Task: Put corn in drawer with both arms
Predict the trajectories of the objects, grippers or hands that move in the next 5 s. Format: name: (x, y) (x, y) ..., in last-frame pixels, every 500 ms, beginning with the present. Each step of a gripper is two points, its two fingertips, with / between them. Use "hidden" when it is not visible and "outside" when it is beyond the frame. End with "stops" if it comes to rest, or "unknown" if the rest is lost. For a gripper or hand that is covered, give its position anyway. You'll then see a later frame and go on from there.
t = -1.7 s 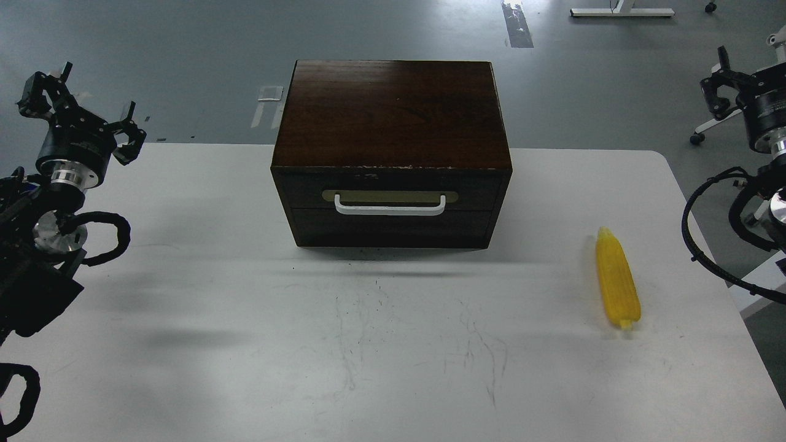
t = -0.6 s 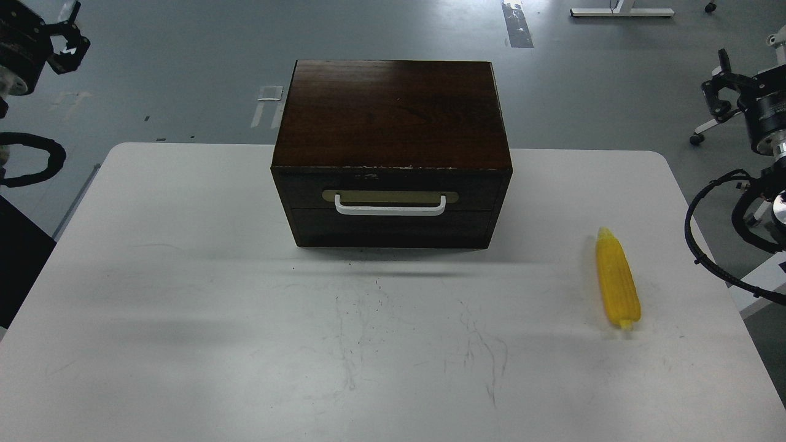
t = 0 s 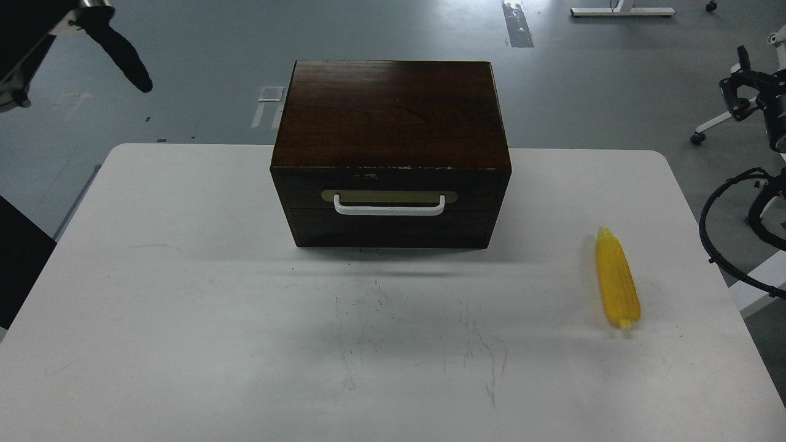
dark wooden drawer with white handle: (391, 188) (391, 188) (391, 188) (391, 188) (391, 189) (391, 192) (391, 196) (391, 203) (391, 210) (391, 216) (391, 219)
robot's left gripper: outside (444, 196)/(422, 150) (420, 244)/(410, 194) (398, 236)/(391, 198) (386, 240)/(380, 208) (389, 242)/(385, 217) (393, 253)/(390, 229) (398, 258)/(396, 237) (389, 262)/(388, 241) (392, 278)/(391, 256) (395, 289)/(393, 237)
robot's right gripper: outside/(747, 46) outside/(755, 44) outside/(767, 45) outside/(767, 43) outside/(767, 42) outside/(776, 37) outside/(780, 38) stops

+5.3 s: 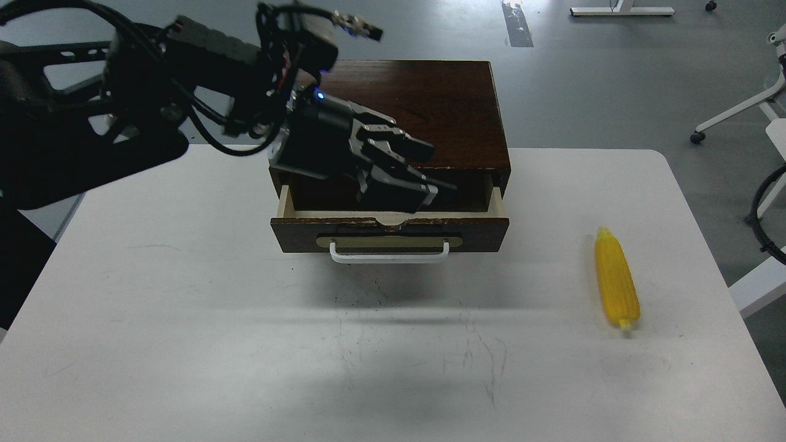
yellow corn cob: (618, 279) (618, 279) (618, 279) (618, 279) (617, 280) (617, 282) (614, 276) (581, 150) (436, 104) (403, 166) (411, 176)
robot's left gripper: (449, 196)/(423, 150) outside outside outside/(143, 10) outside/(165, 19) outside/(169, 22) outside/(164, 19) outside/(145, 9) outside/(129, 8) outside/(113, 5) outside/(112, 5)
robot's right gripper: outside outside (714, 3)/(721, 56) (623, 145)/(666, 159) (604, 219)/(649, 227) (579, 253)/(617, 258) (594, 255)/(605, 257) (567, 130)/(569, 131) (410, 81)/(411, 81) (374, 164)/(375, 163) (385, 179)/(387, 168)

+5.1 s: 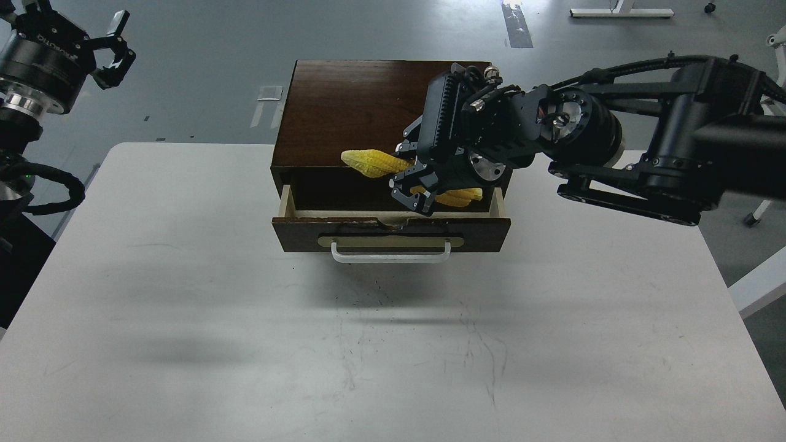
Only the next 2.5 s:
yellow corn cob: (413, 177) (410, 184) (403, 188) (391, 196) stops
robot's left gripper: outside/(109, 4) outside/(99, 1) outside/(98, 1) outside/(94, 1) outside/(90, 8) outside/(74, 13)
robot's right gripper: (385, 181)/(387, 169) (382, 197)/(388, 168) (379, 203)/(387, 163) (342, 147)/(373, 96) outside/(476, 2) outside

